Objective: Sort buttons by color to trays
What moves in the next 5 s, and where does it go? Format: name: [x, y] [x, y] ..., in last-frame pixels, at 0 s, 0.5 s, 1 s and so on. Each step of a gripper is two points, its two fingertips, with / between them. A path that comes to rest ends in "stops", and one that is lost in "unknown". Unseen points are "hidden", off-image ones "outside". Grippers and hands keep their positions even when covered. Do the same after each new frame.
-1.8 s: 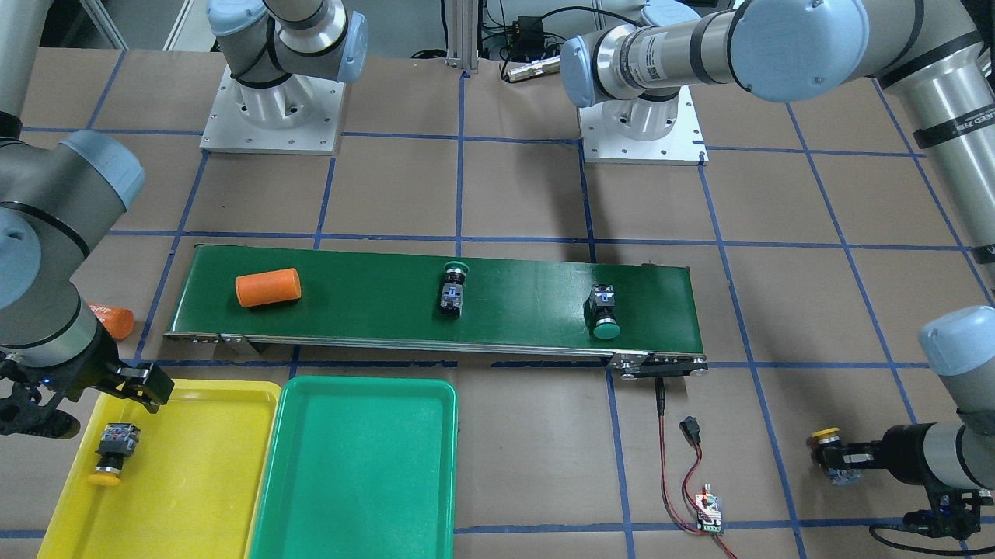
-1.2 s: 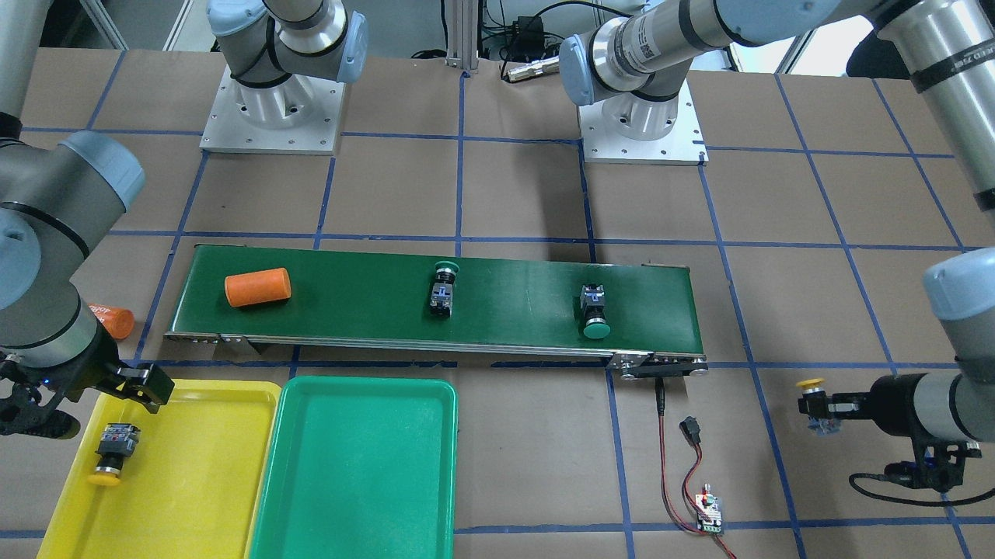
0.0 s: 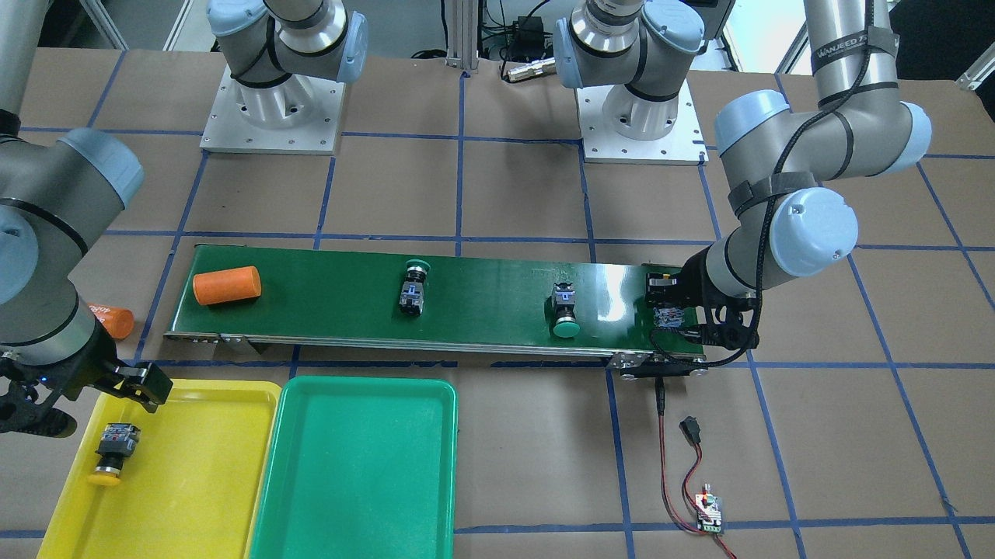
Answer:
plain orange cylinder: [225, 286] [217, 285] [208, 284] [190, 284] [175, 286] [164, 308] [152, 330] [141, 349] stops
green push button: [414, 289] [404, 288] [395, 287] [380, 287] [368, 286] [358, 286] [347, 286] [337, 286] [331, 290] [309, 388] [309, 431]
green push button: [564, 309] [554, 309] [545, 309] [530, 308] [519, 307] [508, 307] [498, 307] [487, 307] [479, 307] [464, 306] [451, 305]
yellow push button: [667, 306] [655, 304] [643, 303] [628, 302] [617, 301] [607, 300] [597, 299] [587, 298] [578, 298] [564, 298] [552, 298]
robot's left gripper: [671, 304]/[648, 301] [693, 305]/[645, 300] [688, 276]/[619, 268] [696, 251]/[619, 242] [698, 239]/[621, 231] [701, 236]/[624, 228] [714, 235]/[635, 229] [729, 231]/[649, 226] [739, 228]/[658, 224] [750, 226]/[667, 223] [748, 223]/[665, 221]
robot's right gripper: [153, 405]/[80, 393] [149, 375]/[74, 363] [216, 316]/[140, 310] [262, 300]/[194, 290] [317, 297]/[252, 292] [352, 302]/[291, 296] [363, 301]/[306, 293] [348, 296]/[323, 292] [331, 308]/[311, 304] [313, 399]/[290, 395] [323, 445]/[300, 442]

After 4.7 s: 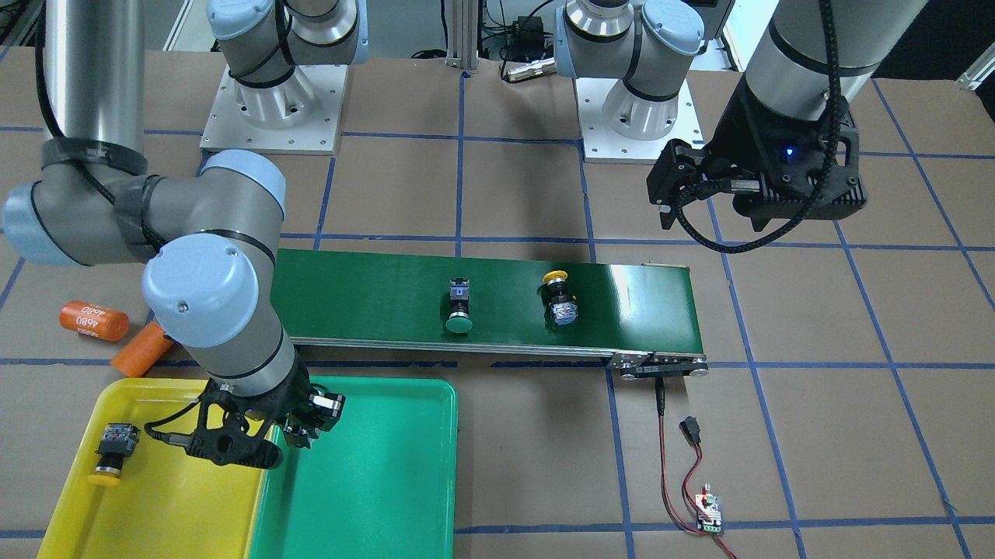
green push button: [302, 422] [313, 436] [323, 449] stops
green push button: [459, 306] [446, 305] [434, 304] [423, 304] [412, 303] [400, 303] [389, 303] [378, 303] [364, 303] [358, 303] hidden
yellow push button: [560, 298] [548, 297] [537, 297] [526, 297] [514, 297] [503, 296] [493, 296] [482, 295] [468, 294] [454, 293] [442, 292]
robot's left gripper: [749, 224]/[667, 222] [748, 223]/[665, 221] [746, 223]/[664, 220] [742, 223]/[660, 220] [740, 223]/[658, 220] [741, 221]/[659, 219] [732, 236]/[653, 233] [727, 236]/[649, 233] stops
robot's right gripper: [317, 429]/[293, 426] [324, 447]/[301, 444] [331, 439]/[273, 430] [322, 340]/[256, 329] [333, 299]/[271, 289] [352, 293]/[290, 285] [387, 292]/[327, 287] [396, 296]/[338, 291] [390, 301]/[340, 295] [368, 304]/[348, 301] [337, 369]/[314, 367]

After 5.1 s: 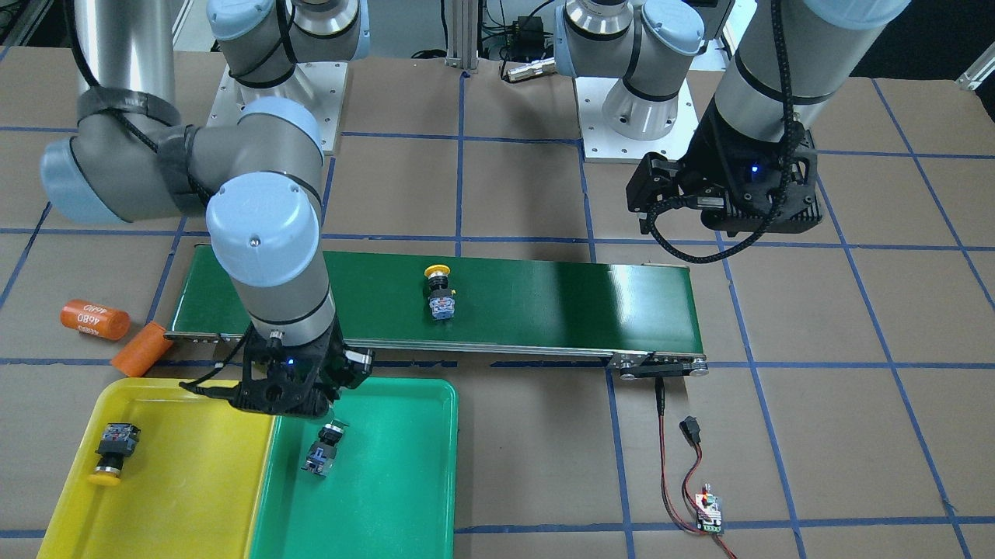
green push button: hidden [350, 478] [364, 491] [381, 506] stops
yellow push button: [440, 292] [426, 291] [414, 290] [401, 290] [390, 290] [379, 290] [368, 291] [359, 292] [357, 291] [306, 321] [240, 361]
robot's right gripper: [337, 388]/[313, 386] [352, 459]/[329, 457] [365, 451]/[301, 446] [341, 358]/[270, 347] [325, 281]/[260, 267] [350, 277]/[288, 268] [384, 293]/[324, 290] [389, 293]/[331, 290] [375, 293]/[341, 291] [365, 293]/[339, 292] [280, 344]/[248, 340]

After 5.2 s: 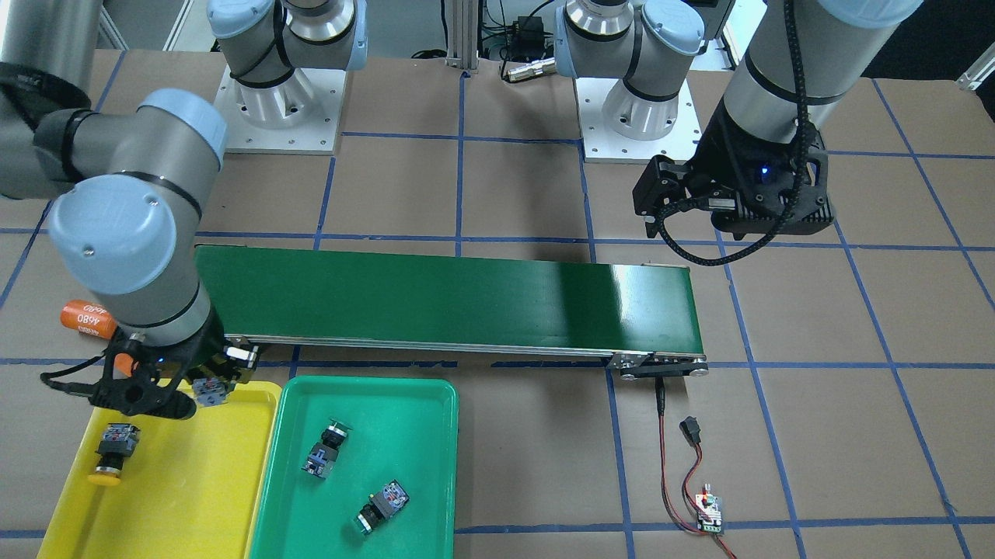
yellow push button: [210, 379] [173, 421] [167, 440] [180, 445] stops
robot's right gripper: [233, 381]/[201, 376] [179, 425]/[145, 421] [187, 440]/[144, 438] [192, 428]/[120, 424] [193, 282]/[113, 278] [264, 194]/[187, 194] [270, 192]/[194, 193] stops

